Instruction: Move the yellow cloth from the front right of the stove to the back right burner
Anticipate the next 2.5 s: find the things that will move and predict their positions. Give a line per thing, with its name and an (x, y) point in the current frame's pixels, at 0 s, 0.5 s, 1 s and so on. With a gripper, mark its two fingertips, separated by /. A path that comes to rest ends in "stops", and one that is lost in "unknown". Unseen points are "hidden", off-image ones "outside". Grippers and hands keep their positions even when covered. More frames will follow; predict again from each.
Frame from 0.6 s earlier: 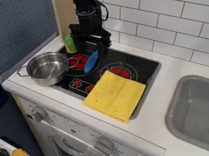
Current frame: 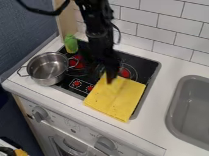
yellow cloth: (115, 96) (117, 93) (119, 90) (131, 73) (134, 68) (133, 67)
black robot gripper: (91, 77)/(110, 83) (99, 82)/(118, 90) (107, 87)/(127, 96) (122, 69)/(142, 75) (123, 65)/(145, 69) (121, 58)/(145, 63)

